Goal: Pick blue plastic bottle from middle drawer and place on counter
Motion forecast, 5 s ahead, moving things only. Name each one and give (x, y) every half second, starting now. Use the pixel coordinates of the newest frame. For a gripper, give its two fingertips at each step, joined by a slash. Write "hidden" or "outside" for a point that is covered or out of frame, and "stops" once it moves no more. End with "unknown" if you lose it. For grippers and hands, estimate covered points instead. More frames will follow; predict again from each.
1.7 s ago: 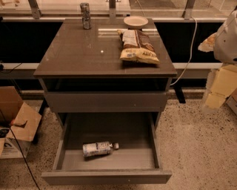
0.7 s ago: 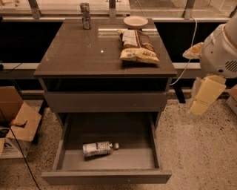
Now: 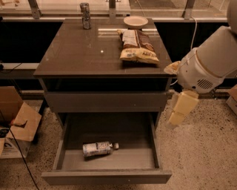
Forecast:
robot gripper with yellow fingers: (170, 127)/(165, 70) (159, 130)/(155, 76) (148, 132)/(145, 82) (137, 134)/(135, 86) (128, 135)/(127, 90) (127, 135)/(125, 91) (123, 137)/(123, 95) (118, 140)/(119, 100) (114, 141)/(117, 104) (110, 143)/(114, 107) (106, 145)/(111, 111)

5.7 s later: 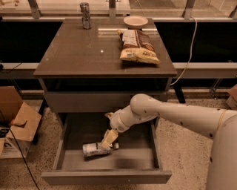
blue-labelled plastic bottle: (100, 149) (100, 149) (100, 149) (100, 149) (100, 149) (100, 149) (99, 149) (100, 147) (100, 143) (102, 140) (104, 137)
robot gripper with yellow fingers: (102, 147)/(106, 115) (101, 149)/(104, 117) (99, 152)/(103, 120) (98, 155)/(102, 123) (96, 157)/(102, 127) (96, 158)/(102, 132) (95, 154)/(99, 140) (96, 152)/(99, 140) (98, 149)/(100, 136) (101, 146)/(101, 133) (105, 144)/(103, 129)

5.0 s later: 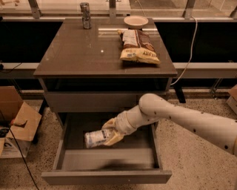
blue-labelled plastic bottle: (104, 137) (106, 129) (109, 121) (110, 115) (108, 101) (104, 83) (99, 63) (95, 55) (92, 47) (90, 41) (90, 41)
robot gripper with yellow fingers: (105, 144)/(103, 129) (108, 137)/(105, 121) (111, 130)/(107, 113) (113, 124)/(109, 106) (111, 111)/(106, 91) (108, 94)/(102, 71) (103, 76)/(96, 51) (99, 67)/(93, 43) (96, 57)/(90, 35) (94, 51)/(88, 30) (93, 50)/(88, 31)

